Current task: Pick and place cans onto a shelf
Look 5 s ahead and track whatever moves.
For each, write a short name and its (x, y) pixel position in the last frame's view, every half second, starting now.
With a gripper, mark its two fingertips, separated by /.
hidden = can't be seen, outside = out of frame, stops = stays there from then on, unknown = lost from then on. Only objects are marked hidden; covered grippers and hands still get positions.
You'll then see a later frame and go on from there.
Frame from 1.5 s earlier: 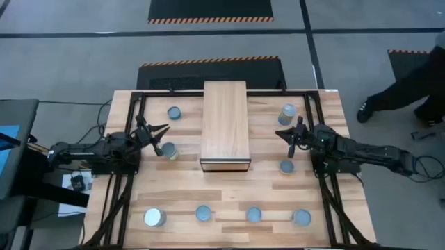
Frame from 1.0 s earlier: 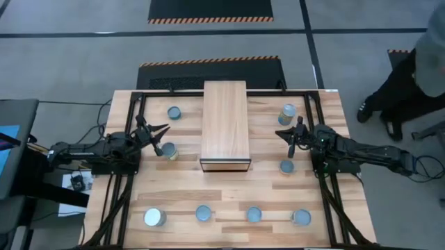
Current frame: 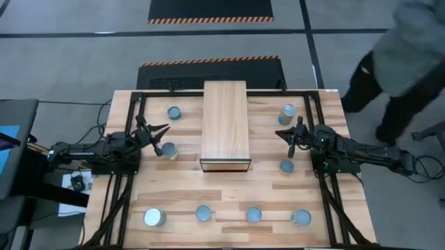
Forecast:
blue and yellow can: (286, 115) (286, 115) (286, 115) (286, 115) (286, 115) (286, 115) (286, 115) (270, 96) (247, 84) (239, 83) (238, 83)
robot's right gripper: (275, 133)/(275, 132) (275, 132)/(275, 130) (278, 123)/(278, 122) (287, 115)/(289, 113) (281, 113)/(286, 108) (282, 110)/(284, 108) (280, 109)/(280, 109) (268, 92)/(268, 92) (242, 82)/(242, 82) (238, 81)/(238, 81) (237, 82)/(237, 80)

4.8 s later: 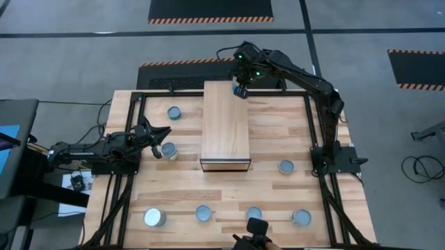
robot's left gripper: (171, 128)/(171, 130) (171, 128)/(171, 130) (171, 128)/(172, 130) (171, 130)/(172, 132) (173, 127)/(173, 127) (178, 124)/(178, 124) (177, 129)/(177, 129) (174, 148)/(175, 148) (169, 151)/(173, 156) (171, 149)/(175, 154) (173, 154)/(173, 155)
robot's right gripper: (237, 81)/(237, 81) (233, 85)/(234, 81) (235, 94)/(235, 94) (243, 112)/(243, 112) (255, 109)/(255, 109) (258, 107)/(258, 107) (266, 106)/(266, 106) stops

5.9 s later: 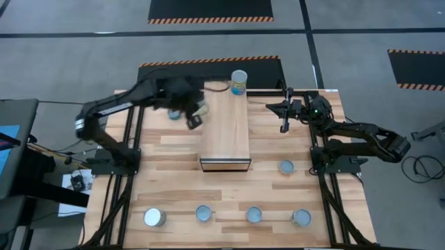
pale green can: (200, 106) (232, 103) (238, 101) stops
robot's left gripper: (200, 106)/(200, 106) (232, 104)/(232, 104) (237, 102)/(237, 102) (238, 99)/(239, 100) (237, 98)/(238, 100) (232, 110)/(232, 110) (228, 105)/(228, 105) (230, 102)/(230, 102) (230, 102)/(230, 102) (217, 115)/(217, 115) (205, 127)/(205, 127)
robot's right gripper: (266, 105)/(266, 105) (266, 105)/(266, 105) (266, 105)/(266, 105) (266, 105)/(266, 105) (266, 105)/(266, 105) (266, 106)/(266, 105) (266, 106)/(266, 105) (266, 106)/(266, 105) (266, 106)/(266, 105) (261, 120)/(261, 120) (264, 145)/(264, 145)

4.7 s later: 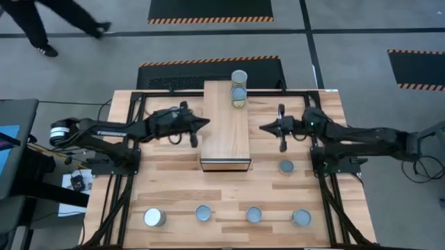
orange can: (254, 214) (254, 214) (254, 214) (253, 212) (252, 206) (254, 202) (256, 199) hidden hidden (252, 198) (251, 196)
robot's left gripper: (210, 120)/(210, 120) (205, 131)/(205, 131) (206, 143)/(206, 143) (206, 146)/(206, 146) (206, 147)/(206, 147) (206, 151)/(206, 151) (205, 151)/(205, 151) (205, 151)/(205, 151) (204, 156)/(204, 156) (203, 161)/(203, 161) (202, 163)/(202, 163)
robot's right gripper: (259, 128)/(259, 128) (266, 159)/(266, 159) (266, 205)/(265, 202) (259, 231)/(258, 222) (254, 225)/(253, 218) (263, 210)/(262, 201) (263, 203)/(262, 197) (262, 199)/(262, 199) (264, 204)/(264, 204) (264, 198)/(264, 197) (262, 197)/(263, 195)

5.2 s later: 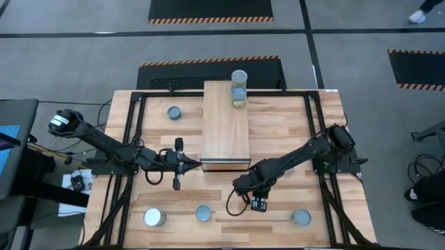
orange can: (250, 195) hidden hidden hidden hidden hidden hidden hidden hidden (241, 115) (239, 114)
robot's right gripper: (261, 195)/(261, 193) (260, 192)/(260, 191) (258, 205)/(258, 201) (256, 206)/(257, 197) (255, 206)/(255, 200) (254, 204)/(254, 202) (253, 213)/(253, 213) (244, 182)/(244, 182) (238, 127)/(238, 126) (241, 120)/(241, 119) (238, 116)/(238, 116)

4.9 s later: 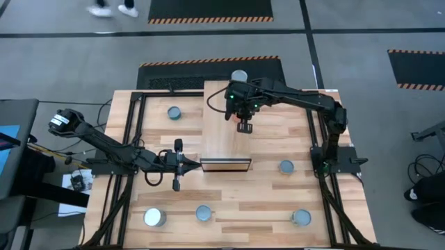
robot's right gripper: (238, 117)/(238, 116) (236, 118)/(236, 117) (235, 118)/(235, 117) (235, 118)/(236, 113) (240, 120)/(241, 113) (253, 149)/(253, 148) (263, 177)/(263, 176) (284, 172)/(286, 167) (284, 171)/(286, 166) (281, 169)/(282, 166) (279, 170)/(279, 170)

